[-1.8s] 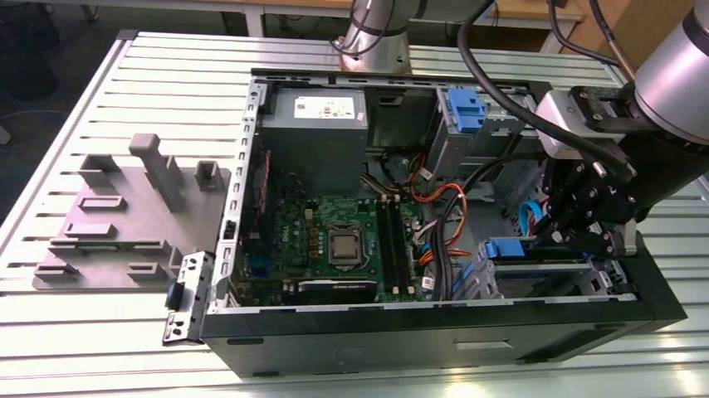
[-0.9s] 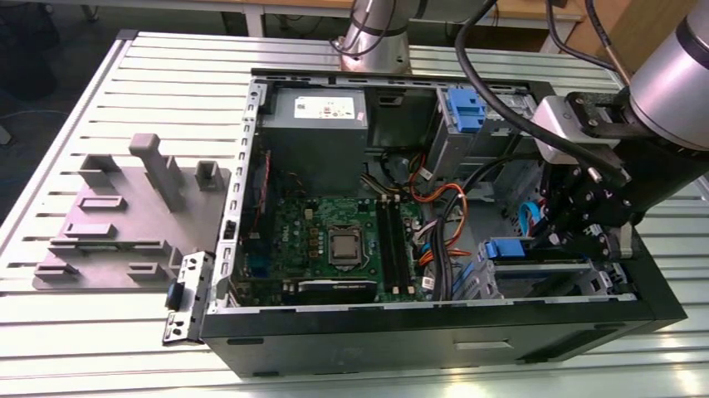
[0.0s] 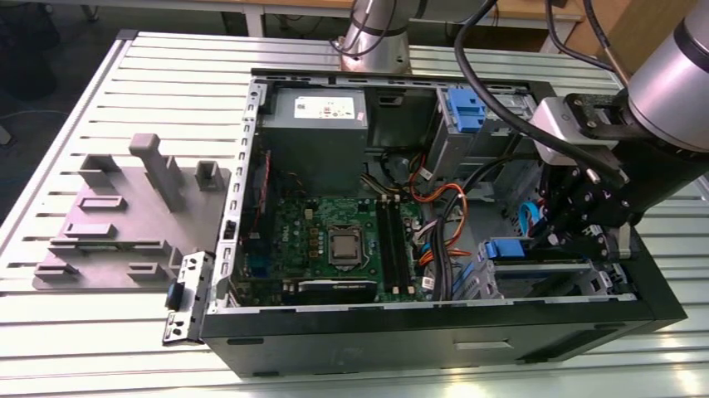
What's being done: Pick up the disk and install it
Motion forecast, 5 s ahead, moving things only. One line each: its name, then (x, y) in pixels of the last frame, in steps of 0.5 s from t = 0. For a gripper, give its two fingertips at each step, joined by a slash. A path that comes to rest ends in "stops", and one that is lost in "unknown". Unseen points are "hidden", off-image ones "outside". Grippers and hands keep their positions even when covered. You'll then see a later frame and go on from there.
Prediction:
gripper: (551, 237)/(553, 242) (551, 237)/(553, 242) (549, 234)/(554, 245) (550, 233)/(555, 244) (555, 228)/(559, 239) (560, 221)/(565, 232) (564, 216)/(570, 227) (566, 214)/(571, 226) (575, 213)/(581, 225) (588, 213)/(594, 224) (590, 212)/(596, 224)

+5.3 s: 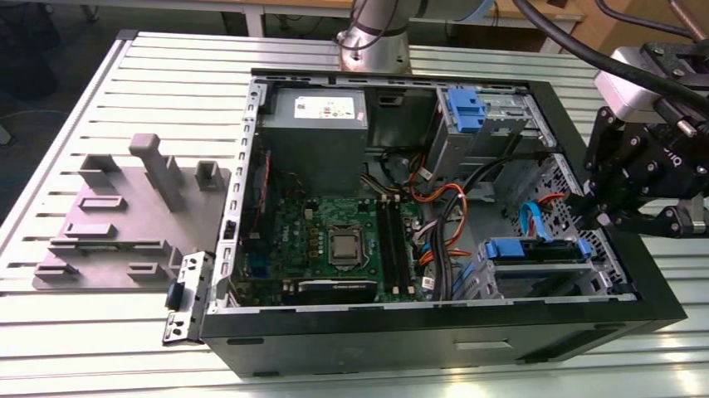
gripper: (591, 211)/(597, 222) (591, 210)/(597, 222) (591, 210)/(597, 222) (590, 208)/(596, 219) (587, 204)/(593, 215) (584, 199)/(590, 210) (582, 197)/(588, 208) (582, 196)/(588, 207) (581, 196)/(586, 207) stops

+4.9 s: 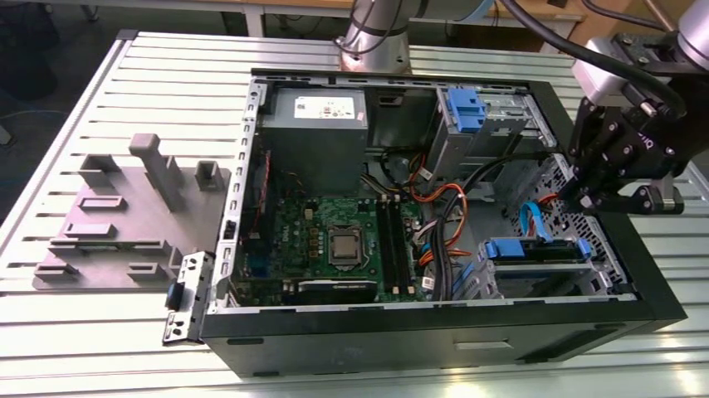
gripper: (576, 196)/(581, 207) (575, 197)/(580, 207) (575, 197)/(580, 207) (575, 197)/(580, 207) (573, 195)/(578, 205) (570, 191)/(575, 201) (567, 188)/(572, 198) stops

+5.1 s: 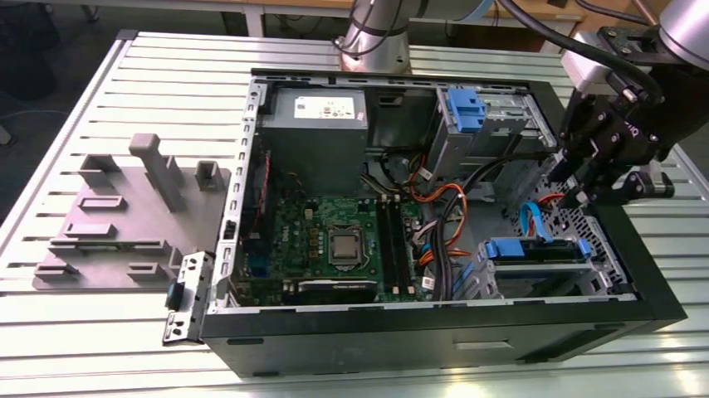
gripper: (566, 181)/(576, 200) (568, 176)/(583, 204) (574, 177)/(589, 205) (572, 182)/(586, 210) (571, 183)/(586, 211) (574, 189)/(583, 207) (576, 194)/(581, 204) (577, 197)/(580, 203) stops

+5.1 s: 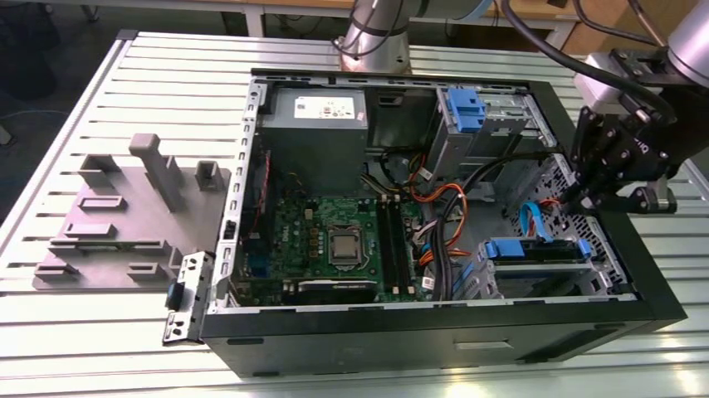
gripper: (580, 201)/(583, 207) (583, 207)/(586, 214) (586, 214)/(589, 221) (585, 215)/(588, 221) (583, 215)/(587, 221) (583, 215)/(586, 221) (581, 215)/(585, 221) (580, 215)/(583, 221) (576, 216)/(580, 222) (577, 218)/(580, 225) (579, 224)/(582, 230)

